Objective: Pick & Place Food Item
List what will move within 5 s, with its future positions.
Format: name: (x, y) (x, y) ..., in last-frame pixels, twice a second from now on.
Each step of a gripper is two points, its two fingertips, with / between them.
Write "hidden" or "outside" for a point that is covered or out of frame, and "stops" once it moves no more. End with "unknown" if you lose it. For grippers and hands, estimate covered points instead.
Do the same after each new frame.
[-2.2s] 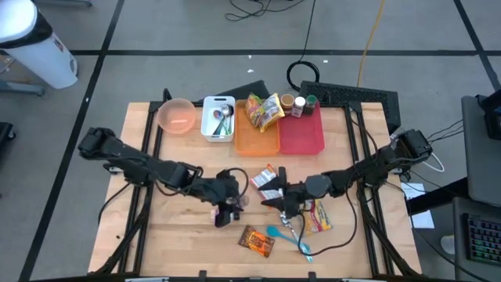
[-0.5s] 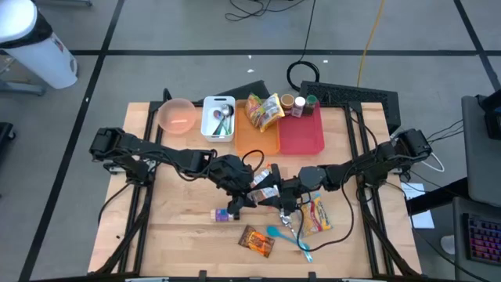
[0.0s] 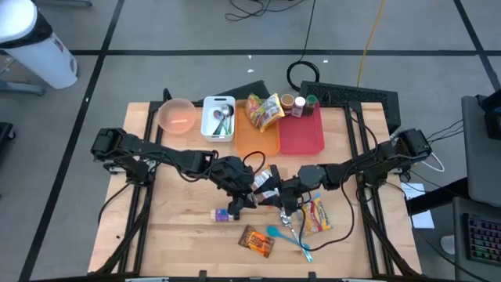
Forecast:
small clear spice bottle: (256, 197) (256, 198) (257, 199) (258, 199) (257, 196) (268, 172) (281, 143) (291, 123) (294, 116) (295, 112) (294, 112)
robot's left gripper: (257, 197)/(256, 206) (257, 197)/(256, 206) (258, 195)/(257, 206) (255, 196)/(254, 207) (251, 189)/(250, 201) (235, 174)/(235, 187) (219, 173)/(219, 188) (227, 185)/(226, 200) (233, 158)/(235, 173) (236, 138)/(240, 151) (245, 135)/(249, 148)
robot's right gripper: (257, 204)/(254, 194) (257, 204)/(254, 195) (258, 204)/(254, 196) (258, 203)/(254, 195) (257, 201)/(254, 193) (260, 190)/(258, 183) (278, 150)/(277, 141) (290, 124)/(292, 116) (296, 125)/(299, 118) (298, 122)/(301, 116) (294, 121)/(297, 114)

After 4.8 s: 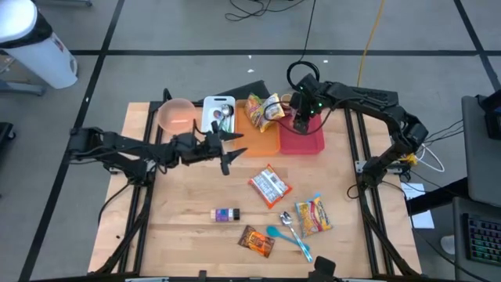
robot's right gripper: (294, 121)/(296, 114) (293, 120)/(295, 113) (286, 123)/(288, 117) (282, 122)/(283, 115) (280, 124)/(282, 117) (280, 122)/(281, 117) (279, 123)/(280, 116) (286, 129)/(286, 118) (288, 130)/(286, 119) (292, 131)/(291, 121) (294, 131)/(293, 122)

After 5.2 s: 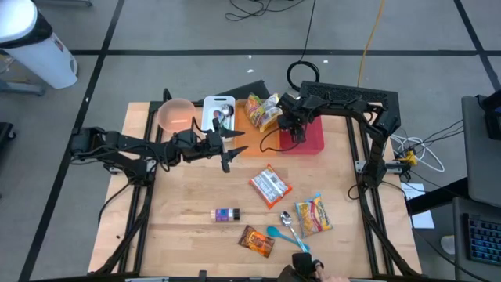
robot's right gripper: (295, 131)/(294, 123) (298, 131)/(298, 124) (308, 128)/(306, 121) (319, 115)/(315, 109) (315, 117)/(309, 113) (314, 119)/(307, 115) (312, 124)/(305, 119) (313, 126)/(303, 119) (311, 130)/(302, 123) (308, 130)/(304, 127) (305, 124)/(303, 122)

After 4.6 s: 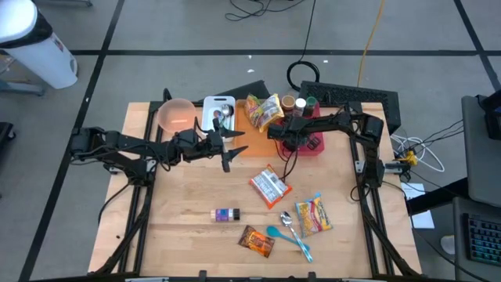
robot's right gripper: (306, 129)/(305, 127) (305, 124)/(302, 122) (300, 132)/(296, 122) (302, 135)/(300, 123) (312, 133)/(306, 124) (314, 131)/(307, 124) (315, 131)/(307, 125) (312, 128)/(307, 124) (302, 125)/(300, 123) (298, 126)/(296, 122) (285, 124)/(285, 118)

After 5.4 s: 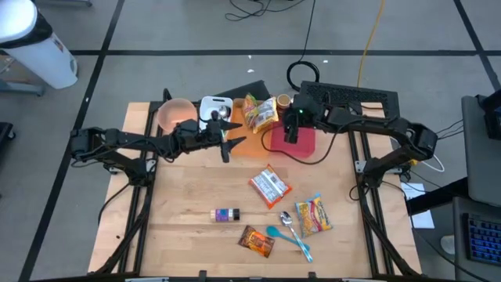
robot's left gripper: (243, 125)/(246, 137) (243, 126)/(246, 137) (243, 138)/(243, 150) (242, 158)/(240, 168) (249, 159)/(249, 169) (254, 153)/(254, 163) (257, 148)/(257, 159) (260, 146)/(260, 157) (262, 150)/(261, 161) (266, 139)/(265, 151) (255, 118)/(256, 130)
robot's right gripper: (279, 124)/(281, 114) (273, 122)/(277, 112) (273, 133)/(278, 119) (273, 136)/(277, 123) (281, 158)/(281, 147) (286, 164)/(286, 153) (291, 155)/(292, 144) (295, 151)/(296, 140) (291, 159)/(291, 148) (287, 139)/(290, 128) (295, 118)/(301, 110)

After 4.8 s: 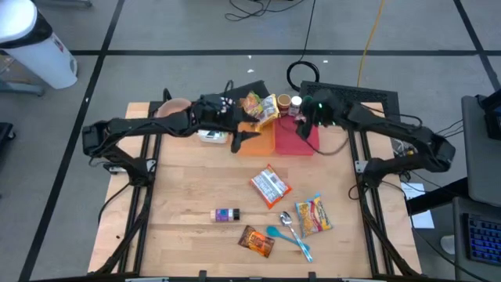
robot's right gripper: (293, 121)/(298, 113) (292, 121)/(298, 114) (297, 125)/(307, 115) (295, 129)/(304, 120) (293, 126)/(302, 117) (288, 130)/(297, 121) (290, 136)/(295, 124) (285, 131)/(285, 117) (287, 131)/(287, 117) (290, 135)/(290, 122) (293, 138)/(291, 124)

